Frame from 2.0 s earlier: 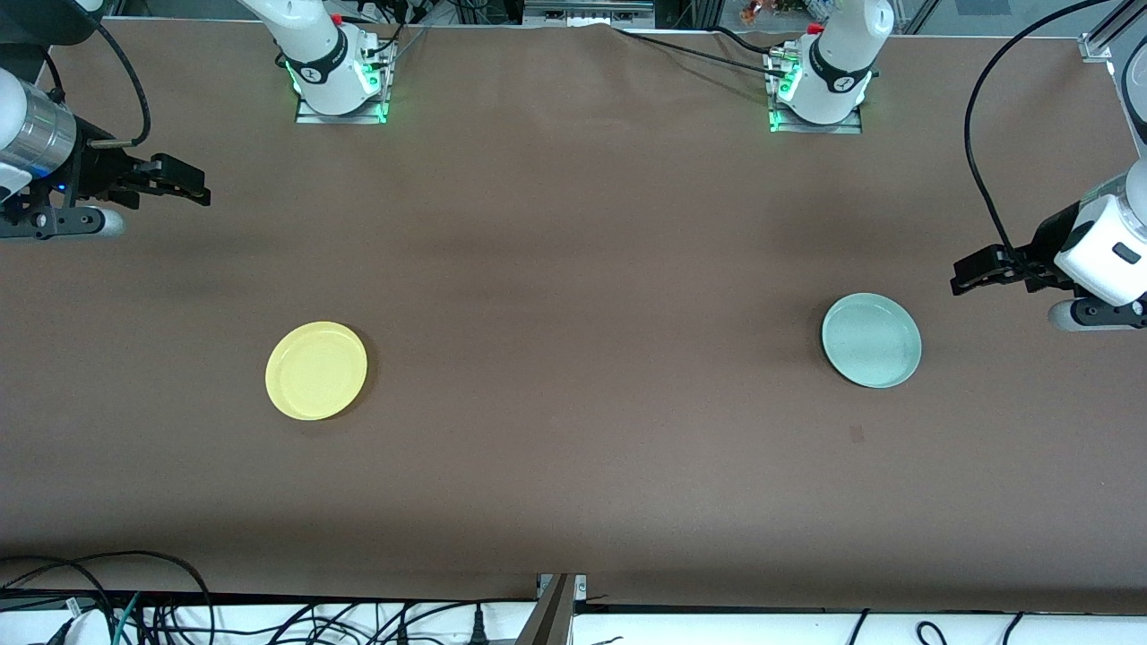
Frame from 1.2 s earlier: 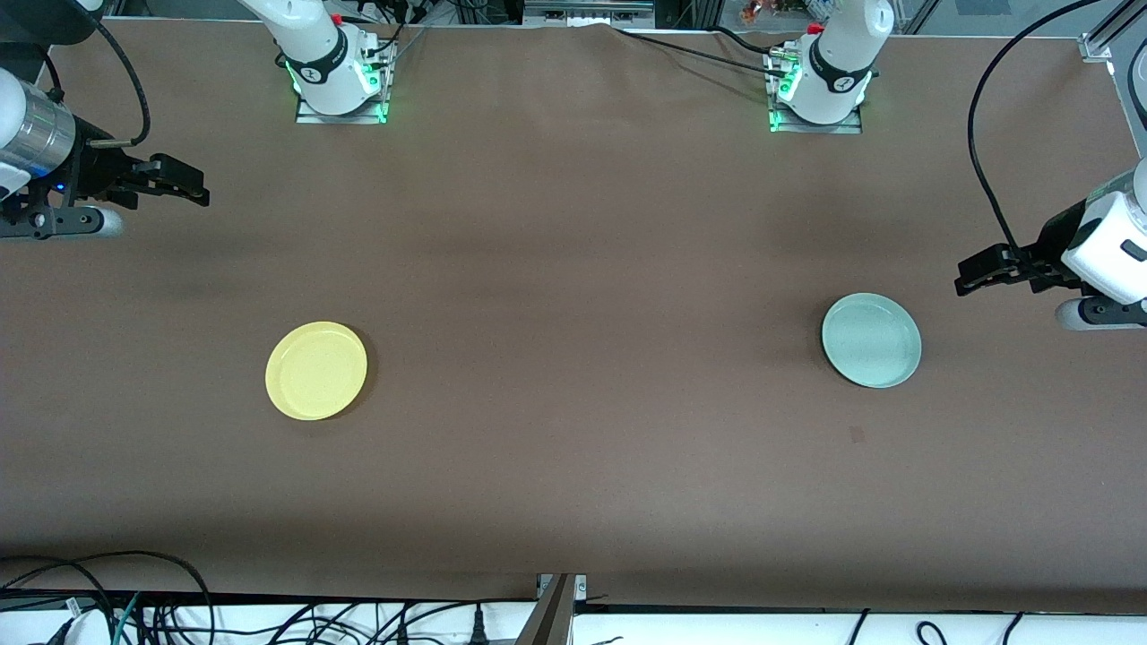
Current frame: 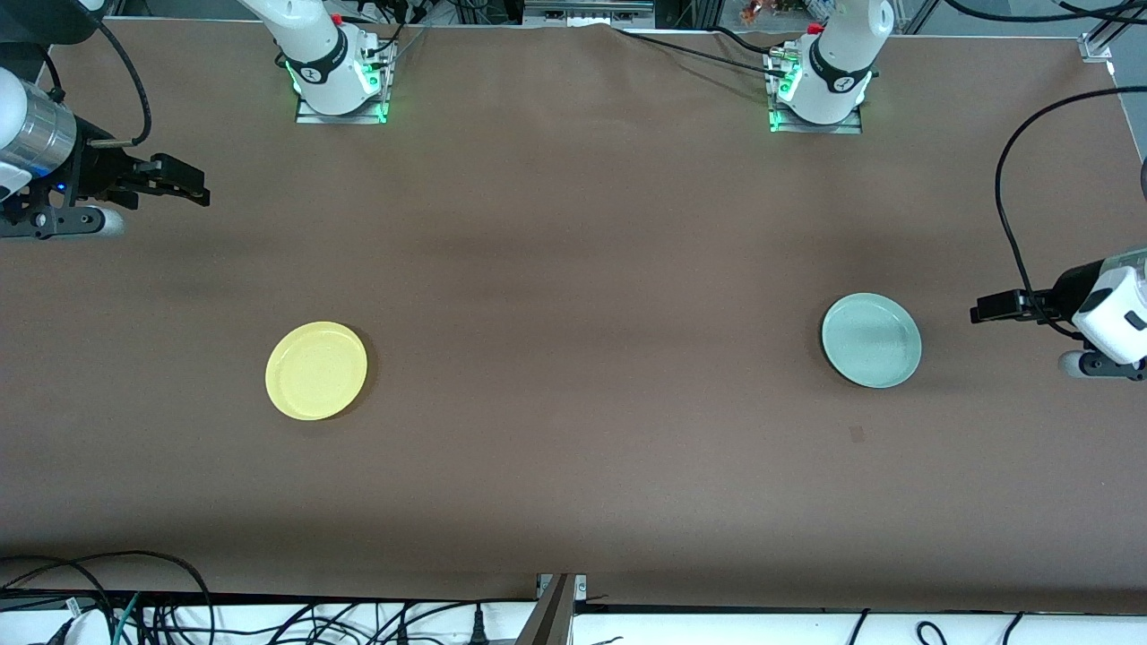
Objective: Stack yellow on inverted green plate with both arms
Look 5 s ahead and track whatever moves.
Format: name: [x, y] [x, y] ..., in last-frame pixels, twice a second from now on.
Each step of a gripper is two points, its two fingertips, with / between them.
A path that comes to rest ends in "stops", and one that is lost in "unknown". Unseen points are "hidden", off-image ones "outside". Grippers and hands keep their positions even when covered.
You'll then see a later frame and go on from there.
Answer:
pale green plate: [871, 340] [871, 340] [871, 340] [871, 340] [871, 340] [871, 340] [871, 340] [867, 340] [842, 358] [811, 382] [779, 412]
robot's left gripper: [974, 317]/[1035, 318] [958, 336]/[1004, 338] [919, 329]/[959, 331] [902, 325]/[937, 326] [898, 337]/[934, 337] [900, 341]/[920, 341] [900, 340]/[917, 341] [908, 339]/[912, 340] [911, 347]/[912, 347] [874, 393]/[875, 393] [836, 426]/[837, 427]

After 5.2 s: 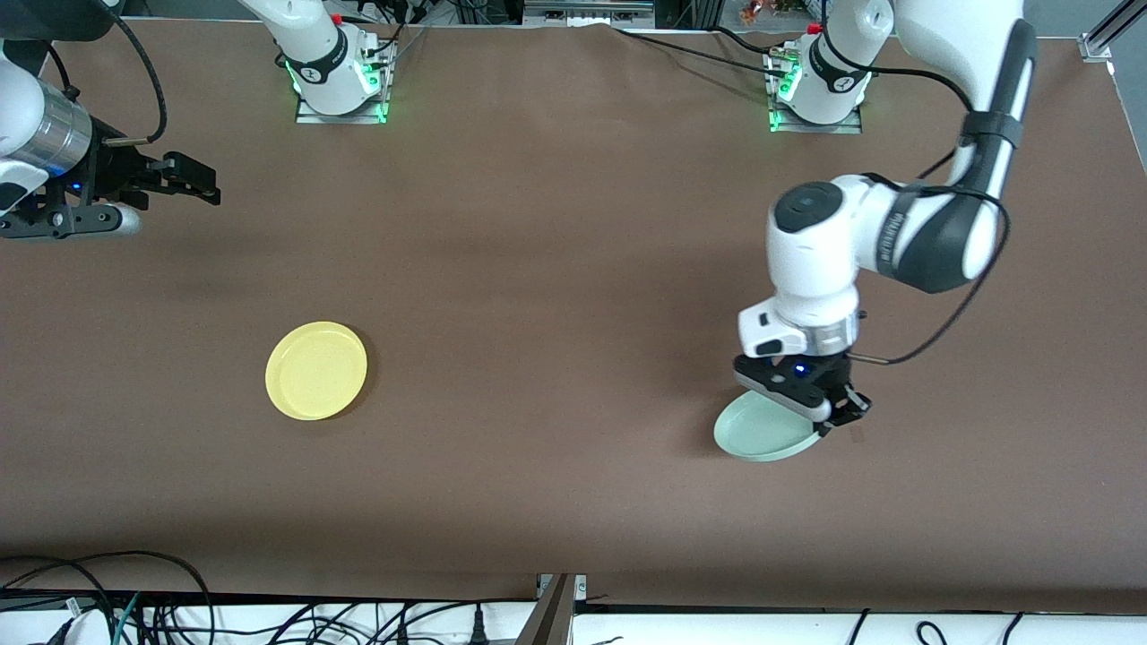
pale green plate: [769, 423] [716, 399] [664, 375] [648, 359] [636, 345] [629, 341] stops
robot's left gripper: [821, 430]/[822, 431] [740, 406]/[741, 407] [672, 366]/[673, 367] [656, 341]/[657, 341] [637, 316]/[638, 316] [603, 290]/[623, 293] [556, 277]/[596, 284] [575, 310]/[629, 307] [747, 354]/[803, 328] [915, 315]/[982, 298] [972, 294]/[1039, 288]
robot's right gripper: [149, 203]/[214, 198] [149, 203]/[214, 198] [149, 203]/[214, 198] [149, 203]/[214, 198] [149, 203]/[214, 198] [149, 203]/[214, 198] [149, 203]/[214, 198] [136, 209]/[204, 206] [172, 281]/[233, 280] [217, 339]/[263, 343] [247, 364]/[278, 369]

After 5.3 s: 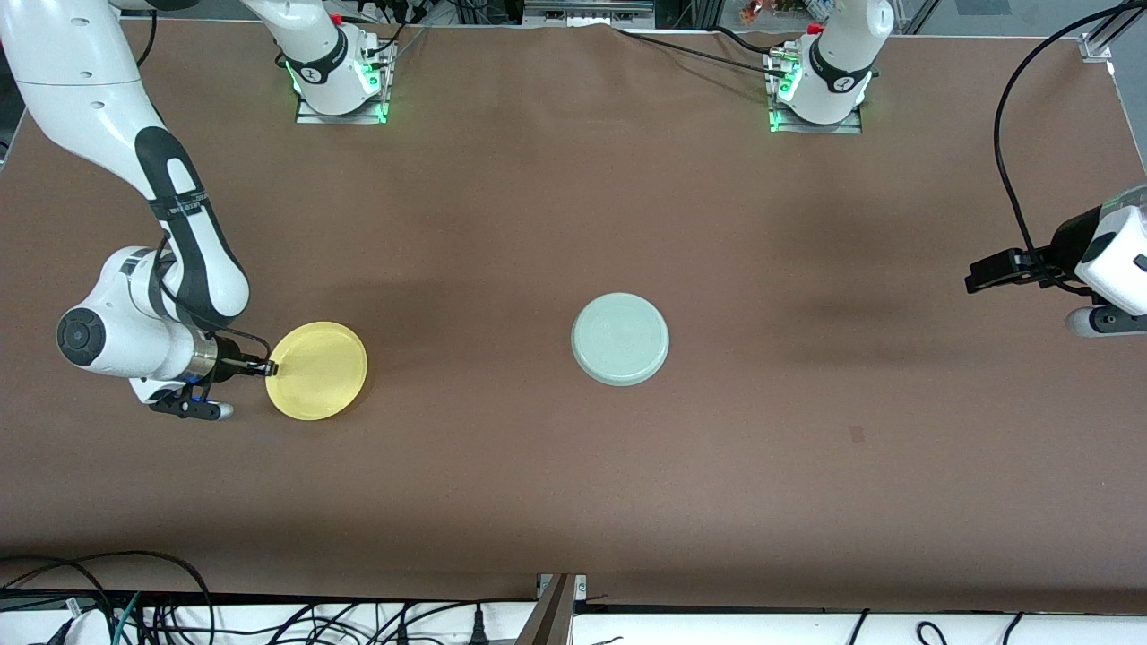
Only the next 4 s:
yellow plate: [315, 371] [338, 371] [412, 347] [555, 339] [619, 334] [629, 334] stops
robot's right gripper: [264, 367]/[274, 369] [266, 366]/[267, 366] [335, 342]/[336, 342] [509, 317]/[510, 317] [579, 314]/[580, 314] [578, 312]/[590, 316] [512, 322]/[553, 341] [365, 320]/[418, 332] [203, 286]/[265, 288]

